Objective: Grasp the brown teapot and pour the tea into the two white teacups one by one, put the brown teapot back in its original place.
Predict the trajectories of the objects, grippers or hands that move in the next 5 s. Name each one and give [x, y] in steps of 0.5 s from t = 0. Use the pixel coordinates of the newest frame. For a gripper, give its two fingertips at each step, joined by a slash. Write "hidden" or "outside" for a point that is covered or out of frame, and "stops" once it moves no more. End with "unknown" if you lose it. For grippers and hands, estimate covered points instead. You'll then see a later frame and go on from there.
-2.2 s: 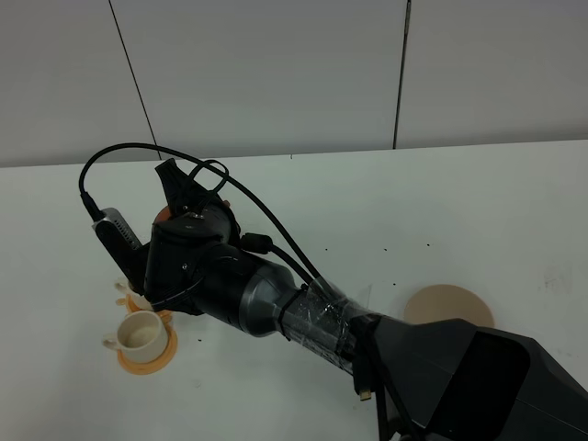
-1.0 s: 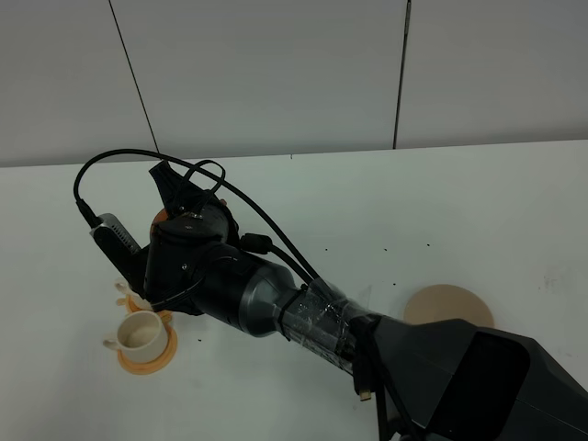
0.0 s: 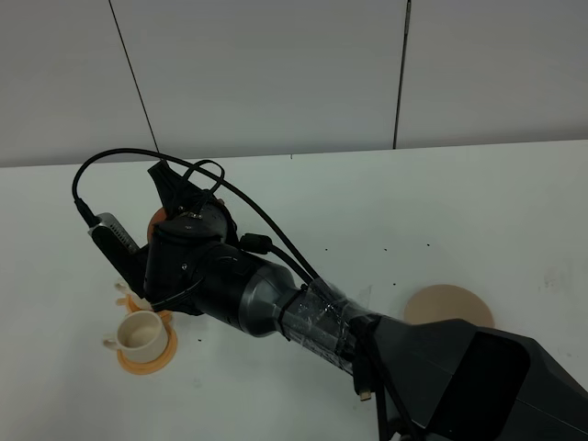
brown teapot: [179, 232] [185, 236] [174, 249] [162, 262] [178, 272] [201, 282] [214, 291] [213, 295] [186, 294] [206, 333] [205, 327]
black robot gripper: [211, 219]/[205, 209] [219, 228]/[215, 218] [210, 249]/[209, 239] [200, 270]/[202, 259] [215, 283]/[219, 272] [236, 294]/[241, 283] [247, 304]/[252, 293] [246, 308]/[251, 297] [226, 302]/[229, 291] [247, 333]/[247, 321] [246, 322]/[244, 310]

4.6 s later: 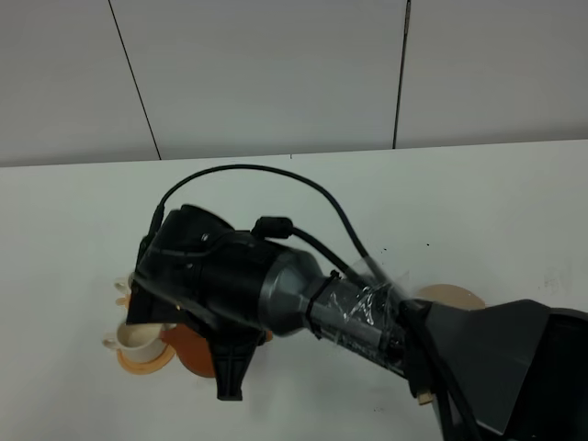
brown teapot: [212, 342] [203, 323] hidden hidden [191, 304] [180, 299] [177, 295] [174, 292] [169, 288] [166, 286] [166, 282]
black robot gripper: [253, 340]/[252, 328] [245, 317]/[242, 305] [239, 307]/[235, 296] [236, 302]/[231, 291] [231, 297]/[225, 286] [221, 288]/[215, 277] [218, 282]/[211, 272] [214, 274]/[206, 265] [208, 268]/[200, 260] [205, 264]/[196, 256] [203, 259]/[195, 251]

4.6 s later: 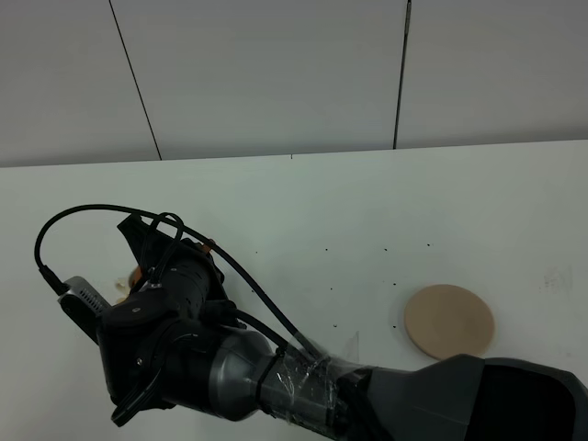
brown teapot: [165, 286] [166, 282] [167, 277] [167, 273] [167, 271] [167, 271] [167, 271] [167, 272] [169, 278] [171, 289] hidden
black robot gripper: [204, 264]/[196, 255] [203, 258]/[195, 250] [203, 252]/[194, 244] [202, 246]/[193, 238] [202, 242]/[192, 235] [201, 242]/[192, 234] [201, 242]/[192, 234] [201, 243]/[192, 235] [204, 252]/[195, 244] [208, 272]/[200, 263] [227, 286]/[221, 276]

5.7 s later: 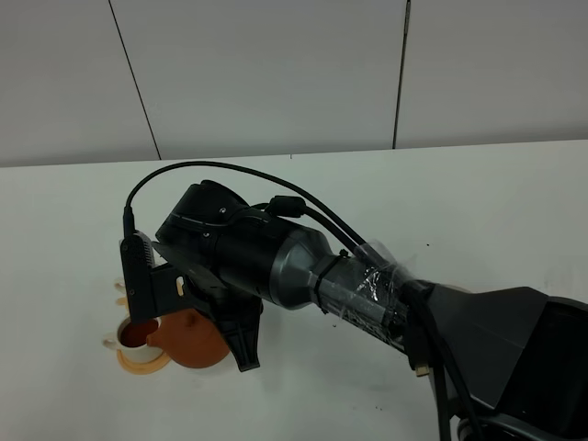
brown teapot: [195, 333] [189, 344] [196, 340] [263, 256] [365, 235] [436, 273] [444, 304] [444, 320] [445, 312] [449, 309] [449, 310]
black robot gripper: [234, 331]/[231, 319] [229, 342]/[226, 330] [236, 342]/[235, 330] [297, 275]/[303, 264] [393, 263]/[403, 254] [461, 305]/[473, 299] [469, 339]/[481, 332] [469, 354]/[481, 348] [470, 348]/[482, 342] [482, 350]/[506, 339] [525, 365]/[557, 347]

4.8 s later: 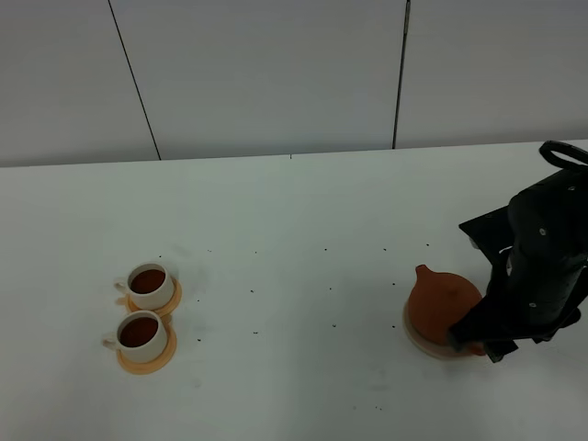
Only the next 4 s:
black robot gripper: [496, 358]/[538, 341] [569, 376]/[586, 357] outside outside outside outside outside outside outside

